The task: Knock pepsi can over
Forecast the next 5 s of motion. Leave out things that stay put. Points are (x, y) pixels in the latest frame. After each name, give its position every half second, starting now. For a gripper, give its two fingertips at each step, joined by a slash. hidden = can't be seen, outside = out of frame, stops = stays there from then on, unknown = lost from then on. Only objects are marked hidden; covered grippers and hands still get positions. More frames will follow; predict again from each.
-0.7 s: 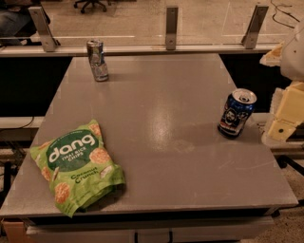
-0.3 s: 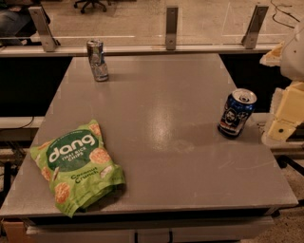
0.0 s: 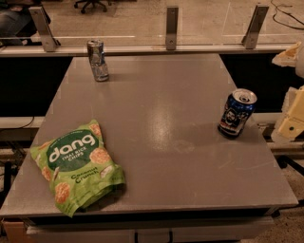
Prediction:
blue Pepsi can: (237, 113) (237, 113) (237, 113) (237, 113) (237, 113) (237, 113) (233, 113) (223, 111) (200, 122) (183, 134) (183, 134)
robot gripper: (274, 61)/(275, 139) (283, 68)/(280, 136) (279, 78)/(274, 138) (267, 87)/(261, 141) (253, 90)/(246, 143) (239, 92)/(232, 142) (230, 90)/(222, 140) (217, 86)/(210, 138) (198, 81)/(192, 135) (194, 77)/(190, 132) (218, 74)/(214, 131)

